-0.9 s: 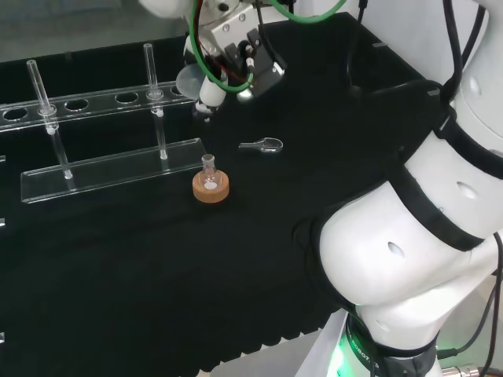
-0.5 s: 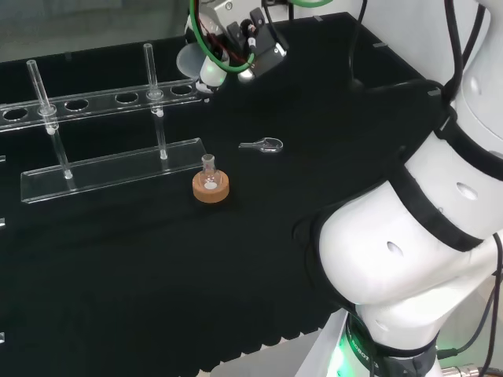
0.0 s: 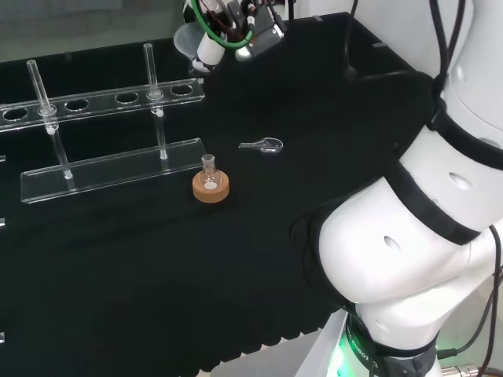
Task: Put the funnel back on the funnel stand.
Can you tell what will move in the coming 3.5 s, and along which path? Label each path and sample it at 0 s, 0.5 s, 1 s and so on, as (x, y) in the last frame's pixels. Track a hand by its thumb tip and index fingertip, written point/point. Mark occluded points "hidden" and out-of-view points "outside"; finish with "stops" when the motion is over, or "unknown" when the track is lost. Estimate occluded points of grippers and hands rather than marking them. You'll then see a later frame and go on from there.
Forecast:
translucent plastic funnel: (192, 48) (183, 47) (180, 51) (182, 59) (182, 67) (181, 75) (180, 82) (180, 84)
robot hand: (196, 74)/(193, 57) (185, 71)/(186, 55) (182, 73)/(184, 59) (183, 79)/(186, 65) (183, 83)/(186, 69) (182, 86)/(186, 71) (180, 88)/(185, 74) (184, 77)/(188, 62)

